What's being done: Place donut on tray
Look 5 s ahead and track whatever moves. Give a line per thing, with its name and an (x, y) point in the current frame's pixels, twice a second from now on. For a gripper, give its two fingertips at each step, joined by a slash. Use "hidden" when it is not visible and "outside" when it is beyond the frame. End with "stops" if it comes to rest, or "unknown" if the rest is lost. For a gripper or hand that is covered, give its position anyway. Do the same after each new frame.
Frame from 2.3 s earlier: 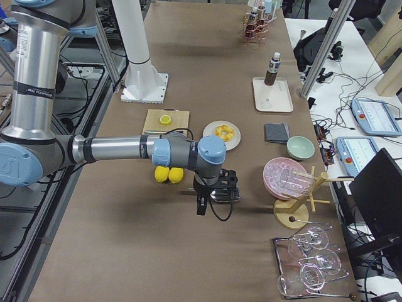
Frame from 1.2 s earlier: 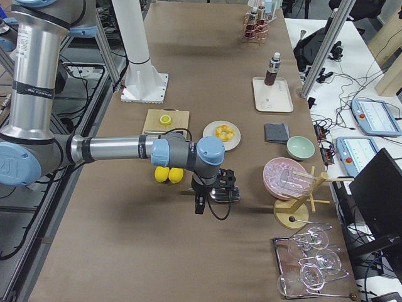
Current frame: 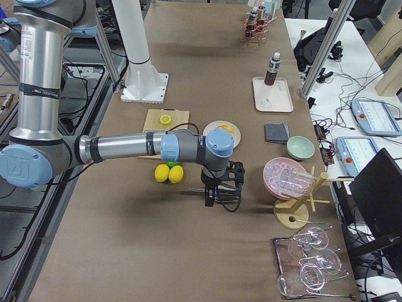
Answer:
yellow glazed donut: (224, 132) (224, 132) hidden hidden hidden hidden hidden (225, 131) (234, 121) (242, 112) (252, 102)
round white plate: (222, 135) (222, 135) (222, 135) (222, 135) (222, 135) (222, 135) (222, 135) (223, 134) (231, 124) (238, 114) (247, 104)
black robot gripper: (209, 206)/(210, 204) (208, 209)/(209, 207) (213, 201)/(214, 199) (221, 188)/(221, 186) (228, 176)/(229, 173) (227, 166)/(227, 163) (223, 158)/(223, 154) (221, 150)/(221, 145) (227, 138)/(227, 133) (233, 126)/(233, 122) (241, 114)/(241, 111)

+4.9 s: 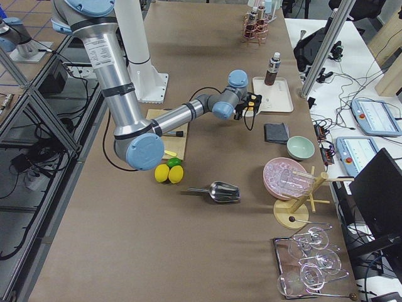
yellow glazed donut: (249, 104) (262, 96) (272, 90) (275, 93) (278, 96) stops
round white plate: (245, 105) (257, 97) (267, 90) (270, 92) (273, 94) stops
black robot gripper: (239, 116)/(239, 113) (249, 106)/(249, 102) (257, 97)/(258, 94) (260, 101)/(260, 96) (262, 104)/(262, 99) (256, 126)/(257, 122) (250, 147)/(251, 144) (240, 193)/(240, 191) (233, 218)/(233, 216) (229, 225)/(229, 223) (226, 229)/(226, 227)

